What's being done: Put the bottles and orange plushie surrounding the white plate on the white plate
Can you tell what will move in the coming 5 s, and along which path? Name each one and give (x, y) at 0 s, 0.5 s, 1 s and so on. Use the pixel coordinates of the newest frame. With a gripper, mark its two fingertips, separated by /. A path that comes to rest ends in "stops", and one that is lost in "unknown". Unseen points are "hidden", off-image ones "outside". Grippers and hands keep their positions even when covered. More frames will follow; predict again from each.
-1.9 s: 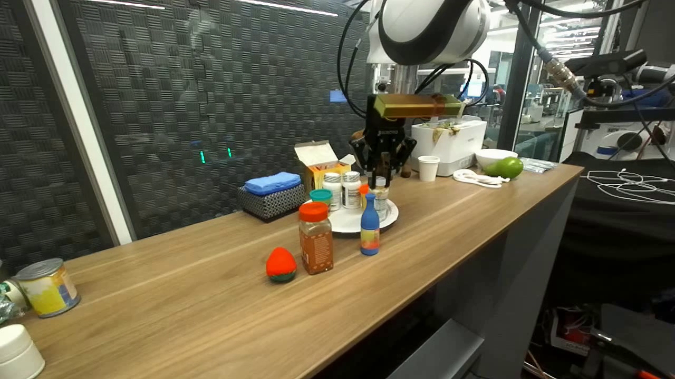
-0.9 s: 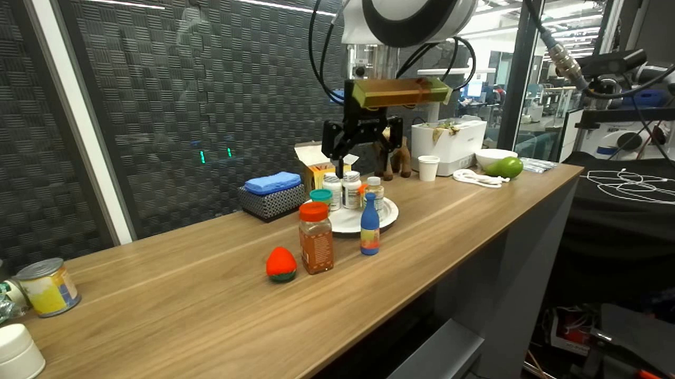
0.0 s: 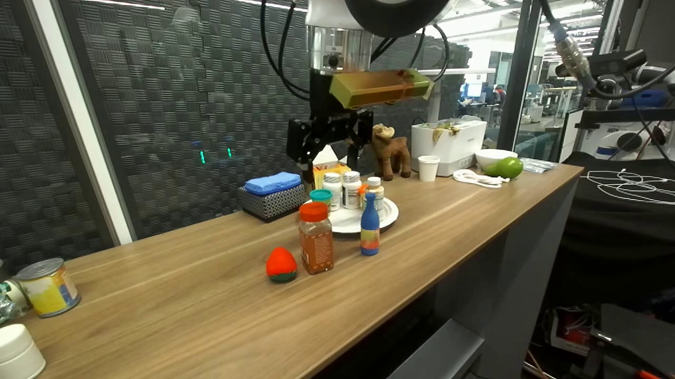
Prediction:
spice jar with red lid: (315, 238) (311, 238) (306, 239) (303, 239) (303, 239) (303, 239) (303, 239) (299, 240) (296, 239) (310, 214) (335, 173)
gripper: (349, 168)/(309, 181) (324, 181)/(281, 196) (296, 201)/(248, 219) (302, 188)/(258, 209) (317, 194)/(274, 217) (314, 208)/(264, 230) (316, 207)/(264, 228) (313, 211)/(268, 228) (305, 215)/(277, 224) (310, 204)/(283, 212) (353, 132)/(329, 136)

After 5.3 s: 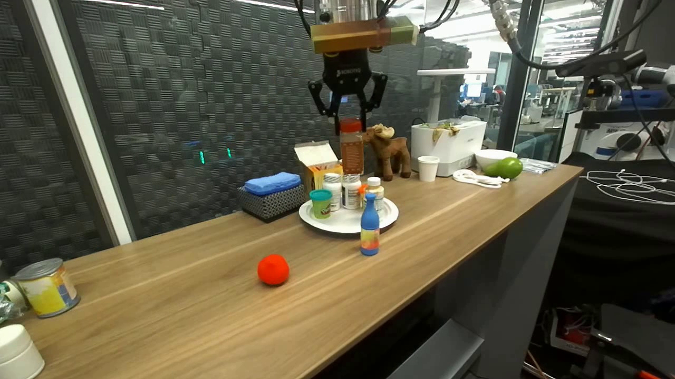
spice jar with red lid: (351, 146) (349, 161) (343, 182) (348, 188) (352, 194) (343, 194) stops
gripper: (362, 130)/(339, 134) (359, 145)/(337, 148) (353, 166)/(331, 169) (361, 169)/(341, 172) (362, 176)/(342, 178) (354, 178)/(334, 180) (354, 172)/(317, 177) (336, 172)/(294, 181) (305, 209)/(257, 224) (292, 238)/(244, 259) (293, 256)/(248, 276)

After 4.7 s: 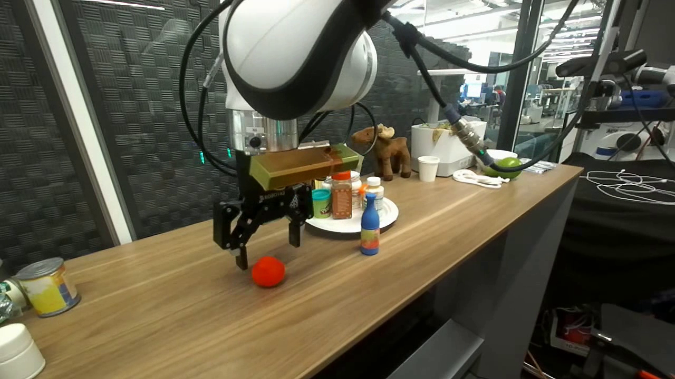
orange strawberry plushie: (268, 272) (272, 271) (280, 263) (293, 244) (309, 218) (320, 210) (324, 213) stops
gripper: (292, 245)/(245, 266) (291, 262)/(256, 278) (292, 262)/(268, 273) (299, 236)/(276, 244) (318, 213)/(299, 222) (327, 204)/(310, 215) (334, 196)/(302, 215) (360, 177)/(323, 195) (365, 184)/(322, 198) (391, 175)/(349, 186) (404, 178)/(361, 186)

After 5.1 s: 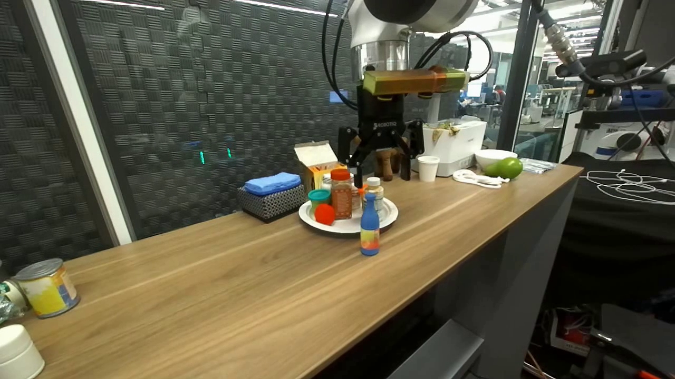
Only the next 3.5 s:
blue toy bottle: (369, 226) (369, 226) (369, 226) (369, 227) (364, 219) (357, 199) stops
gripper: (404, 179)/(361, 188) (396, 185)/(354, 193) (388, 197)/(351, 206) (375, 205)/(362, 208) (369, 198)/(360, 200) (361, 178)/(352, 180) (363, 186)/(355, 188) (364, 185)/(349, 189)

